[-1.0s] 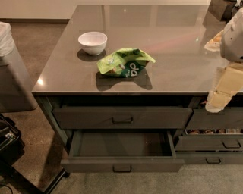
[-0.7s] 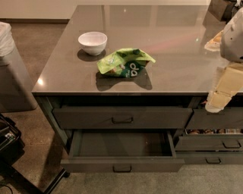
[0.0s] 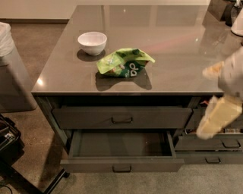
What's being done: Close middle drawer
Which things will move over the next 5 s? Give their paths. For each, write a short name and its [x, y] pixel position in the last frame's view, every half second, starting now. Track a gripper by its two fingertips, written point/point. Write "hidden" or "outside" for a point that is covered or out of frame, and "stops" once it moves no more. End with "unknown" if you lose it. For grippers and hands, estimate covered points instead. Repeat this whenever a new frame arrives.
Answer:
dark gray drawer with black handle: [122, 153] [122, 153] [122, 153] [122, 153] [122, 153] [122, 153] [122, 153] [122, 152] [122, 151] [123, 147] [122, 142]
robot gripper: [204, 73]/[202, 136] [188, 111]/[179, 162] [175, 140]/[164, 175] [170, 149]/[163, 172] [165, 158]/[163, 169] [160, 163]/[160, 166] [154, 162]/[155, 165] [152, 163]/[153, 166] [150, 164]/[151, 167] [146, 157]/[146, 160] [144, 152]/[145, 155]

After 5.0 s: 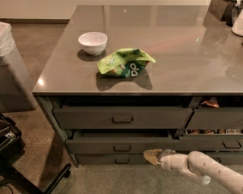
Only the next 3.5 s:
robot gripper: [144, 152]/[145, 155] [136, 145]/[137, 148] [136, 145]/[136, 148] [139, 150]/[139, 153] [142, 154]/[142, 157] [147, 151]/[141, 161] [152, 148]/[139, 165] [155, 145]/[138, 168]

